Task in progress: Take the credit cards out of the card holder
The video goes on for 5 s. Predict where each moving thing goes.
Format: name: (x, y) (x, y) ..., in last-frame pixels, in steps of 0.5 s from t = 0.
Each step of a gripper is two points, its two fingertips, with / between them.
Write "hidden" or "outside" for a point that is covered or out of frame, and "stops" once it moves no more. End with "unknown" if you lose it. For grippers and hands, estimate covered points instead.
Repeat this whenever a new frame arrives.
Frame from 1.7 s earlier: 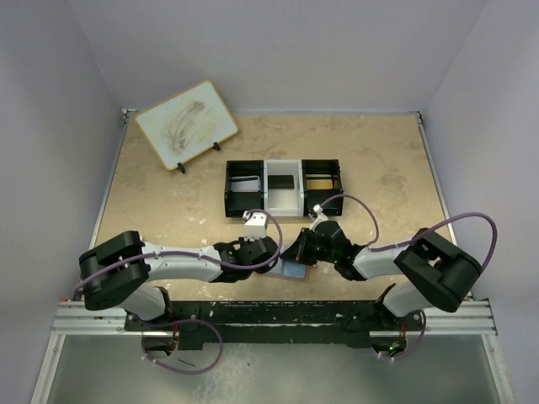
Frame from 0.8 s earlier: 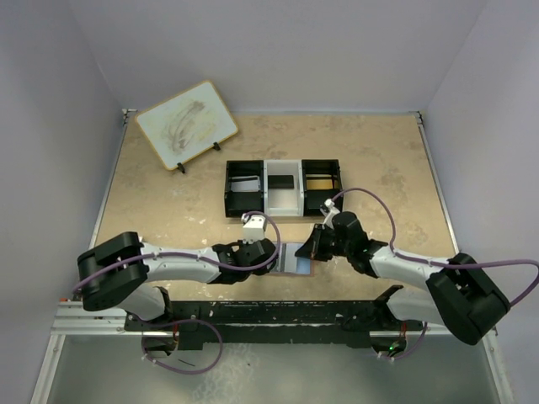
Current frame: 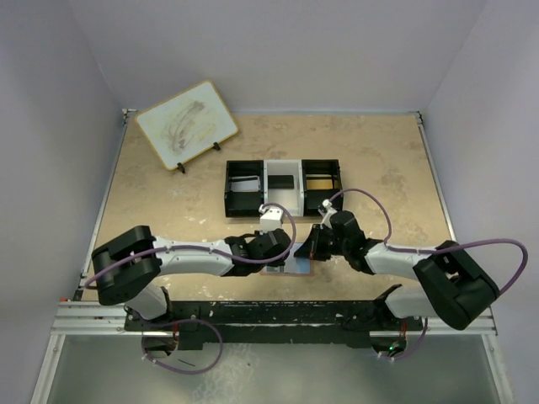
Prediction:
silver credit card: (286, 258) (286, 258) (286, 258) (288, 256) (292, 244) (276, 221) (259, 198) (242, 178) hidden hidden hidden
robot's left gripper: (279, 252)/(283, 252) (277, 255)/(279, 255) (277, 255)/(278, 255) (275, 256)/(276, 256) (267, 254)/(274, 254) (237, 218)/(257, 218) (159, 201)/(181, 193) (148, 203)/(171, 193) (143, 203)/(167, 193) (141, 203)/(165, 192) (139, 204)/(163, 193)
robot's right gripper: (295, 254)/(295, 254) (292, 255)/(295, 256) (288, 256)/(290, 257) (289, 256)/(289, 256) (296, 246)/(296, 246) (294, 228)/(294, 228) (273, 206)/(273, 206) (246, 178)/(246, 178) (247, 178)/(247, 178) stops

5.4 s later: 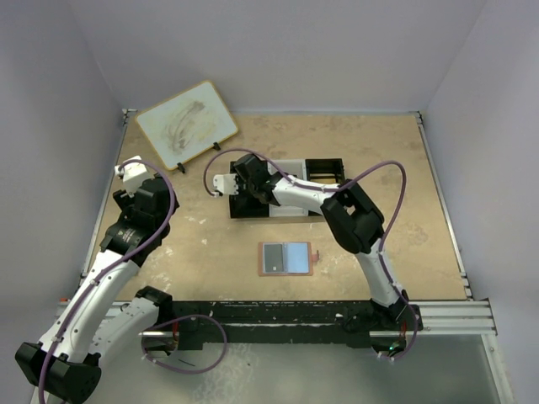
robot's left gripper: (139, 204)/(163, 193) (140, 205)/(164, 194) (144, 205)/(167, 195) (144, 205)/(168, 196) (144, 205)/(168, 196) (145, 205)/(168, 196) (146, 205)/(170, 196) (148, 205)/(171, 197) (148, 205)/(172, 197) (149, 205)/(172, 197) (198, 218)/(216, 212)
robot's right gripper: (251, 186)/(250, 178) (252, 173)/(267, 153) (271, 229)/(292, 224) (263, 255)/(286, 252) (265, 255)/(282, 252) (262, 255)/(281, 253) (262, 255)/(280, 253) (262, 254)/(280, 252) (262, 256)/(279, 254) (264, 255)/(279, 254) (261, 252)/(273, 252)

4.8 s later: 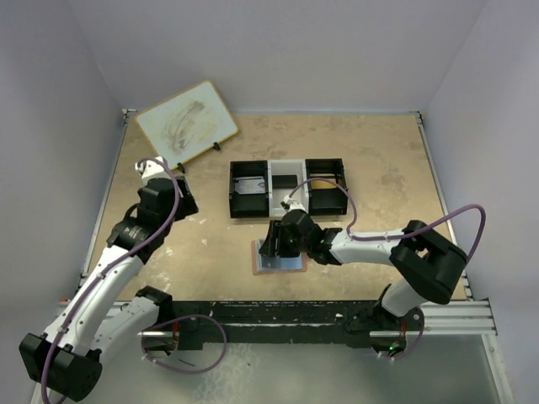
black credit card: (269, 256) (269, 256) (269, 256) (269, 256) (269, 256) hidden hidden (289, 258) stops
robot's left gripper: (171, 205)/(193, 199) (236, 244)/(250, 242) (254, 261)/(263, 260) (263, 260)/(267, 259) (269, 257)/(270, 257) (282, 257)/(291, 257) (289, 261)/(300, 263) (271, 252)/(285, 253) (275, 253)/(287, 253) (279, 255)/(289, 254) (281, 257)/(283, 256)
robot's right gripper: (261, 252)/(273, 252) (261, 251)/(273, 252) (261, 251)/(272, 252) (261, 251)/(272, 252) (262, 245)/(283, 246) (286, 234)/(309, 237) (297, 237)/(319, 243) (289, 244)/(299, 246) (293, 256)/(296, 256) stops

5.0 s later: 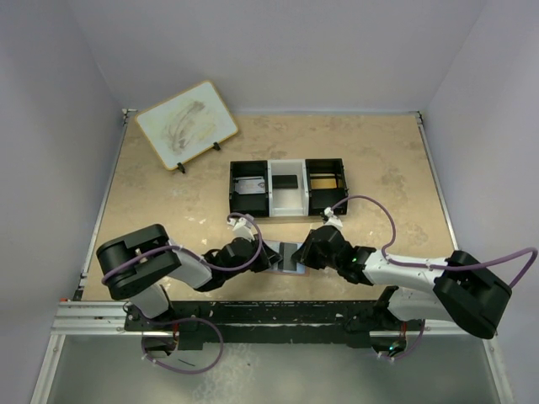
black credit card: (288, 257) (289, 257) (285, 256) (284, 255) (278, 253) (275, 253) (275, 254) (274, 255) (274, 256) (276, 257) (279, 257)
robot's left gripper: (281, 257)/(282, 257) (282, 258)/(283, 258) (277, 257)/(278, 257) (281, 257)/(284, 256) (277, 254)/(278, 254) (268, 255)/(269, 255) (268, 254)/(269, 254) (270, 255)/(271, 255) (270, 257)/(271, 257) (273, 257)/(273, 257) (277, 258)/(278, 258)
robot's right gripper: (293, 257)/(295, 258) (292, 257)/(295, 258) (293, 256)/(296, 257) (290, 255)/(293, 256) (290, 255)/(293, 256) (283, 250)/(291, 251) (281, 259)/(288, 262) stops

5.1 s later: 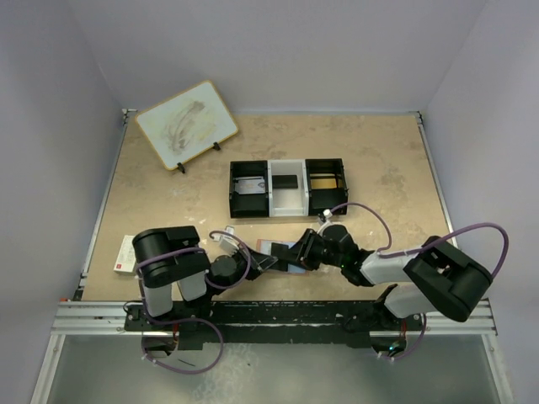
black credit card: (280, 257) (281, 257) (283, 257) (285, 256) (287, 256) (289, 259) (292, 254) (296, 230) hidden hidden hidden
robot's left gripper: (278, 259)/(278, 258) (280, 259)/(280, 258) (283, 259)/(283, 259) (282, 260)/(284, 258) (281, 260)/(285, 258) (280, 259)/(286, 258) (284, 260)/(286, 260) (272, 249)/(285, 249) (209, 204)/(231, 200) (173, 203)/(196, 199) (167, 203)/(191, 198)
robot's right gripper: (280, 256)/(284, 259) (286, 257)/(286, 257) (287, 257)/(288, 258) (289, 254)/(289, 254) (293, 256)/(293, 256) (294, 260)/(294, 260) (291, 261)/(292, 261) (295, 235)/(295, 235) (297, 194)/(297, 194) (291, 190)/(291, 190) (288, 175)/(288, 175)

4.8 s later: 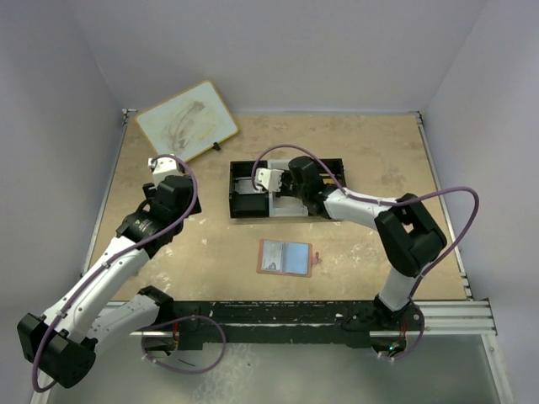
robot's left gripper: (167, 203)/(191, 198) (167, 203)/(191, 198) (167, 203)/(191, 198) (167, 204)/(191, 199) (168, 204)/(192, 200) (173, 205)/(197, 201) (220, 221)/(237, 219) (255, 243)/(265, 243) (265, 254)/(268, 254) stops
robot's right gripper: (288, 177)/(288, 177) (285, 175)/(285, 175) (286, 174)/(286, 174) (287, 177)/(288, 175) (284, 179)/(286, 167) (286, 163)/(293, 157) (281, 247)/(286, 247) (275, 255)/(279, 256) (278, 259)/(282, 260) (279, 259)/(282, 261) (282, 262)/(282, 262)

